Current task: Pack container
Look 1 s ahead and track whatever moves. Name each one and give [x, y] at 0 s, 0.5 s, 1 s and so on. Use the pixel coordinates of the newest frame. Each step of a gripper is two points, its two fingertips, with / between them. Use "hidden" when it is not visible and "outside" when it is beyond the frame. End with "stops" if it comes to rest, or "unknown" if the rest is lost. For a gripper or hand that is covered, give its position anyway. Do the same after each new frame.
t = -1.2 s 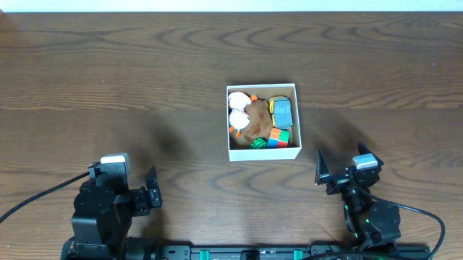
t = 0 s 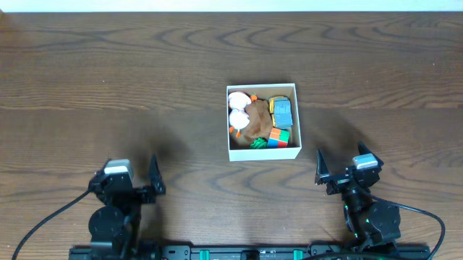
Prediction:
robot's left gripper: [112, 158]/[153, 155] [119, 147]/[158, 144] [121, 147]/[159, 145]

